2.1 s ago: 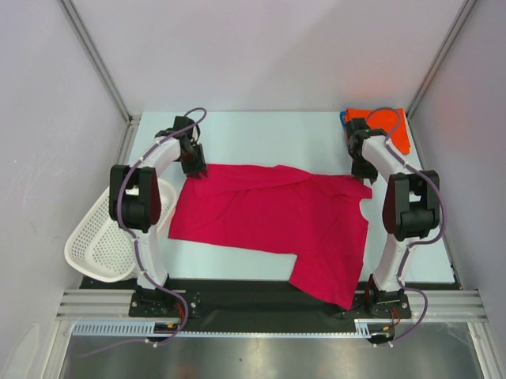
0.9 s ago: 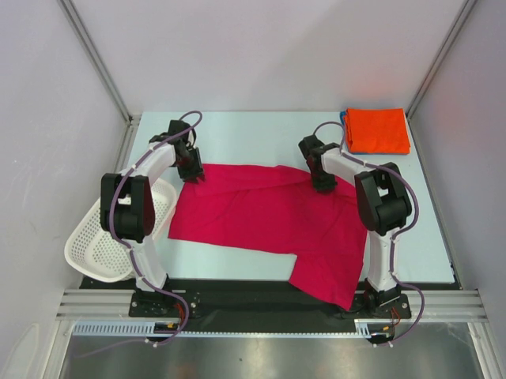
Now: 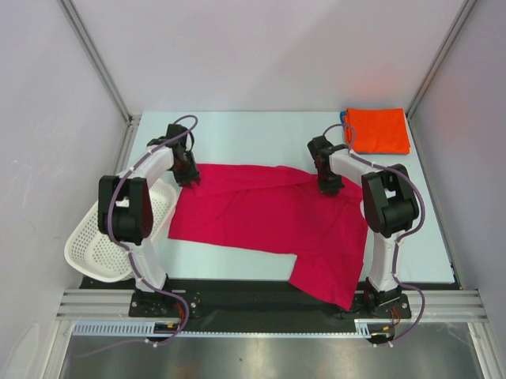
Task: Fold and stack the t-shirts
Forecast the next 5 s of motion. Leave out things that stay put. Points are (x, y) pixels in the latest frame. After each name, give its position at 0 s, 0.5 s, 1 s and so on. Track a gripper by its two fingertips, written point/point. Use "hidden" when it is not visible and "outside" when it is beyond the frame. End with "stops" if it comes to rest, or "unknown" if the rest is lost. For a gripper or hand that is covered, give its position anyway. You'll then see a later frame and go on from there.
robot's left gripper: (192, 186)/(198, 184) (190, 195)/(196, 192) (195, 198)/(201, 195) (197, 192)/(197, 192) (191, 176)/(191, 176) (186, 182)/(186, 182) (182, 187)/(182, 187) (180, 188)/(180, 188) (178, 180)/(187, 177) (202, 168)/(206, 167) (202, 171)/(205, 170)
robot's right gripper: (333, 195)/(333, 195) (331, 196)/(331, 196) (330, 197)/(330, 197) (329, 196)/(329, 196) (326, 198)/(326, 198) (313, 211)/(313, 211) (307, 218)/(307, 218) (303, 222)/(303, 222) (299, 215)/(311, 215) (352, 176)/(362, 185) (354, 174)/(362, 183)

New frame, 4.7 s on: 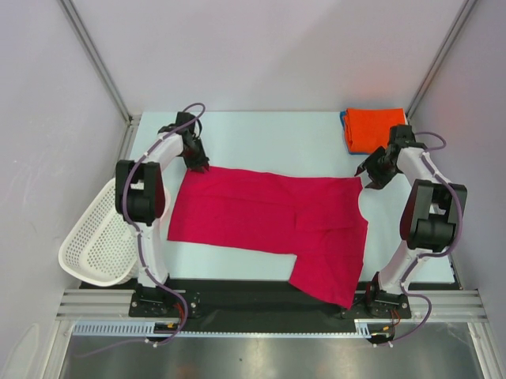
robot's left gripper: (204, 172)/(208, 170) (199, 172)/(202, 171) (199, 172)/(202, 171) (198, 172)/(201, 171) (196, 169)/(203, 166) (214, 187)/(221, 185) stops
robot's right gripper: (357, 176)/(366, 186) (353, 176)/(359, 183) (360, 180)/(360, 180) (368, 178)/(368, 178) (368, 177)/(379, 186) (346, 218)/(360, 229) (347, 211)/(359, 222) (342, 209)/(352, 219) (340, 208)/(346, 218) (339, 202)/(346, 214) (341, 211)/(349, 222)

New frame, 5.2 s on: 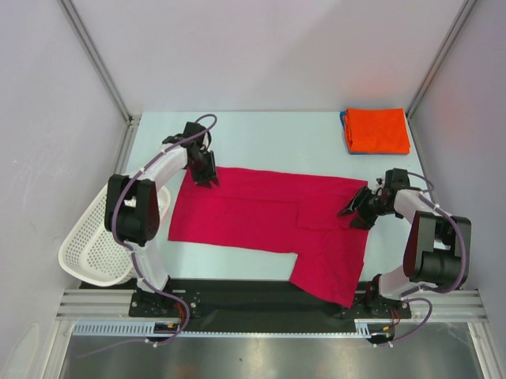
robot's right gripper: (338, 215)/(346, 224) (338, 191)/(341, 198) (345, 183)/(355, 195) (350, 216)/(354, 219) (340, 210)/(346, 215) (341, 203)/(346, 207) (343, 208)/(343, 208) (344, 217)/(348, 219) (340, 220)/(342, 221) (347, 230)/(347, 230) (351, 230)/(351, 230)

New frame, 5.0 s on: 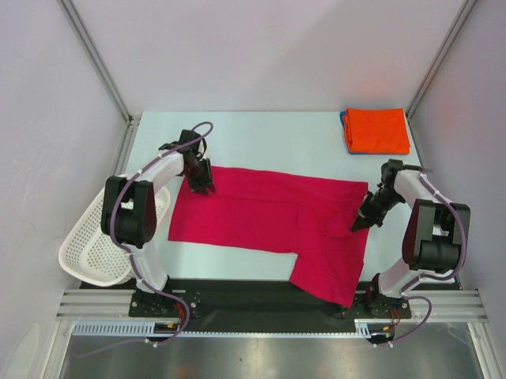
crimson t-shirt: (281, 223) (281, 223) (281, 223) (281, 223) (281, 223) (281, 223) (281, 223) (282, 221) (286, 212) stops
robot's left gripper: (208, 194)/(215, 192) (210, 193)/(216, 192) (212, 177)/(218, 176) (210, 178)/(216, 177) (202, 171)/(207, 169) (202, 171)/(206, 169) (204, 170)/(209, 168) (206, 173)/(211, 171) (208, 169)/(212, 167) (190, 156)/(209, 150) (189, 218)/(203, 214)
robot's right gripper: (351, 230)/(351, 230) (356, 229)/(368, 237) (365, 183)/(374, 192) (362, 178)/(369, 186) (368, 176)/(368, 176) (374, 165)/(377, 168) (361, 178)/(368, 184) (363, 181)/(363, 181) (367, 163)/(367, 164) (382, 162)/(400, 172) (346, 195)/(362, 201)

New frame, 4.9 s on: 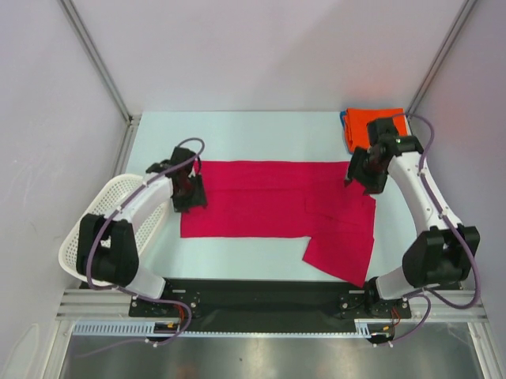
robot's left gripper: (190, 211)/(204, 207) (179, 235)/(192, 231) (183, 233)/(191, 231) (190, 230)/(190, 230) (191, 222)/(191, 222) (194, 216)/(194, 216) (196, 216)/(196, 216) (197, 215)/(197, 215) (196, 216)/(196, 216) (191, 224)/(191, 224) (187, 227)/(187, 227)
robot's right gripper: (347, 185)/(364, 192) (342, 205)/(357, 211) (346, 221)/(358, 229) (352, 253)/(352, 253) (334, 244)/(334, 244) (320, 213)/(320, 213) (315, 255)/(329, 258) (313, 258)/(321, 259) (326, 260)/(326, 260) (347, 263)/(347, 263) (365, 248)/(365, 248)

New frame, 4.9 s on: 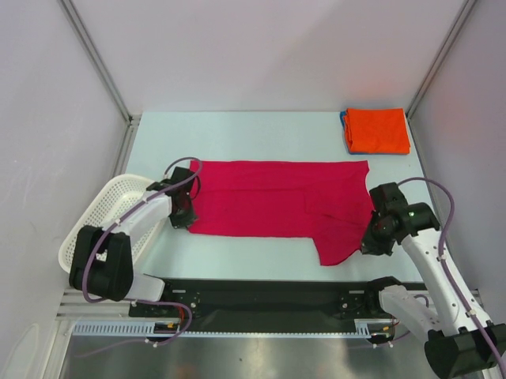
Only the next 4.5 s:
crimson t-shirt: (284, 203) (283, 199) (282, 193) (281, 189) (280, 187) stops
robot's left gripper: (187, 227)/(187, 227) (187, 224)/(187, 224) (192, 204)/(192, 204) (192, 190)/(192, 190) (194, 189)/(194, 189) (194, 186)/(194, 186) (194, 187)/(194, 187) (194, 187)/(194, 187) (194, 186)/(194, 186) (185, 186)/(199, 182)
robot's right gripper: (364, 251)/(364, 251) (370, 236)/(370, 236) (376, 203)/(376, 203) (377, 180)/(377, 180) (373, 174)/(373, 174) (370, 171)/(370, 171) (363, 164)/(363, 164) (359, 159)/(359, 159) (356, 160)/(356, 160) (353, 157)/(361, 162)

